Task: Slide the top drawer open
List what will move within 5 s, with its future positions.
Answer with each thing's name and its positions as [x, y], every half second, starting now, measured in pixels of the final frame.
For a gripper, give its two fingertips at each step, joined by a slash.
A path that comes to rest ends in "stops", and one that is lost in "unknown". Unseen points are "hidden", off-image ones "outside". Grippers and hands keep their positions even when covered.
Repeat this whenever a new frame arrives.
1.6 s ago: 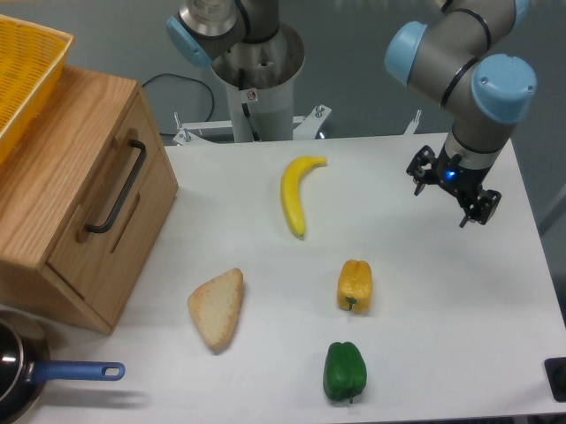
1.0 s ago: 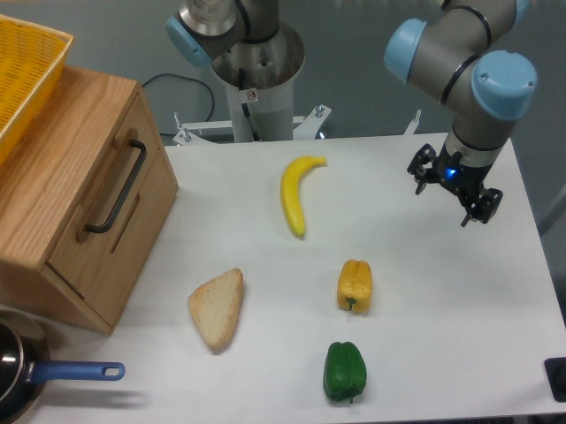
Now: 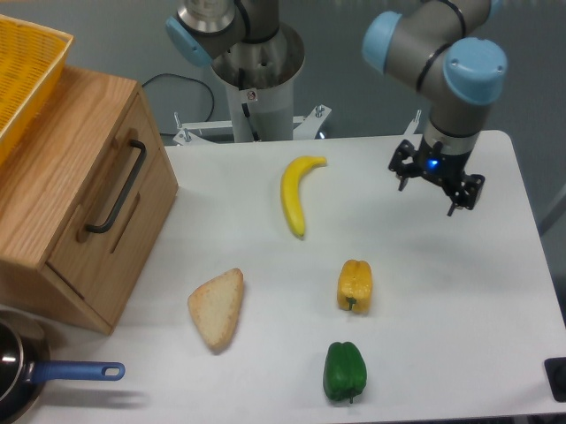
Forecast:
gripper: [451, 210]/[407, 187] [407, 204]/[360, 184] [340, 200]/[290, 184] [288, 201]/[237, 185] [231, 193]/[181, 177] [200, 194]/[148, 176] [191, 195]/[138, 176] [183, 195]/[130, 177] [174, 195]/[121, 176] [176, 198]/[123, 180] [176, 200]/[123, 183]

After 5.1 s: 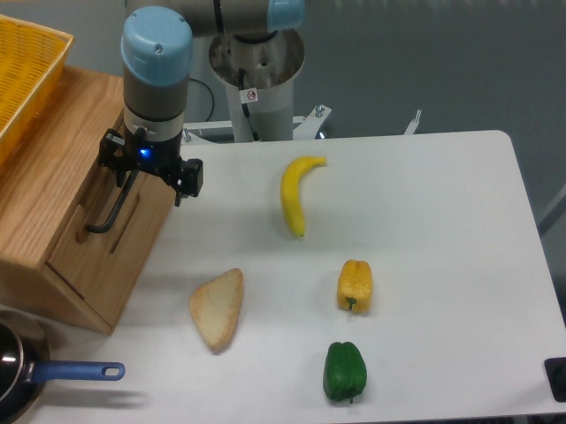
wooden drawer with black handle: [37, 184] [39, 184] [41, 185] [48, 186] [62, 190] [82, 196] [102, 202] [122, 207] [136, 210] [148, 214] [160, 217]
gripper: [176, 201]/[124, 183] [177, 203]/[125, 185] [182, 203]/[131, 186] [188, 207]/[137, 191] [204, 208]/[152, 194] [229, 209]/[176, 198] [250, 208]/[196, 198] [275, 209]/[222, 198] [287, 219]/[233, 208] [299, 219]/[245, 208] [311, 218]/[257, 208]

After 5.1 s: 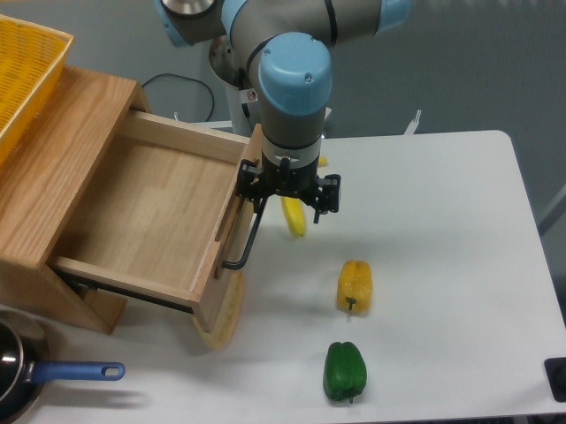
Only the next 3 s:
wooden drawer with black handle: [161, 217] [170, 219] stops
gripper: [313, 217]/[258, 208] [327, 217]/[273, 207] [326, 215]/[272, 205] [322, 201]/[267, 190] [358, 186]/[300, 177] [417, 179]/[363, 164] [456, 206]/[406, 187]

